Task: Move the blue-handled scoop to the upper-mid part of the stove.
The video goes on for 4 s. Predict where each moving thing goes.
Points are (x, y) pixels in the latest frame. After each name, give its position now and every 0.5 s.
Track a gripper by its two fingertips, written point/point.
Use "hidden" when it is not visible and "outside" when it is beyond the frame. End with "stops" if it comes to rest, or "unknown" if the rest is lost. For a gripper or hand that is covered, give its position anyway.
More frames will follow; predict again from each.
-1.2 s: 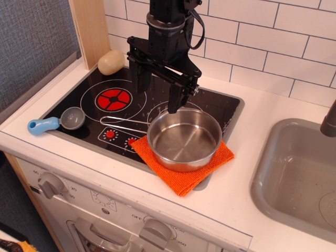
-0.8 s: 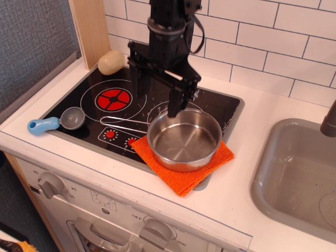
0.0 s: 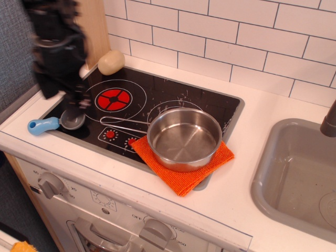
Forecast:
blue-handled gray scoop: (57, 121) (56, 121) (55, 120) (55, 119) (94, 90) (150, 84) (185, 92) (181, 93) (178, 92)
black robot gripper: (48, 98)/(74, 118) (50, 102)/(71, 120) (51, 106)/(68, 123) (52, 110)/(65, 125) (95, 85)/(107, 92) (149, 82)/(162, 85) (181, 93)/(197, 98) (178, 83)/(205, 93) (174, 72)/(211, 86)

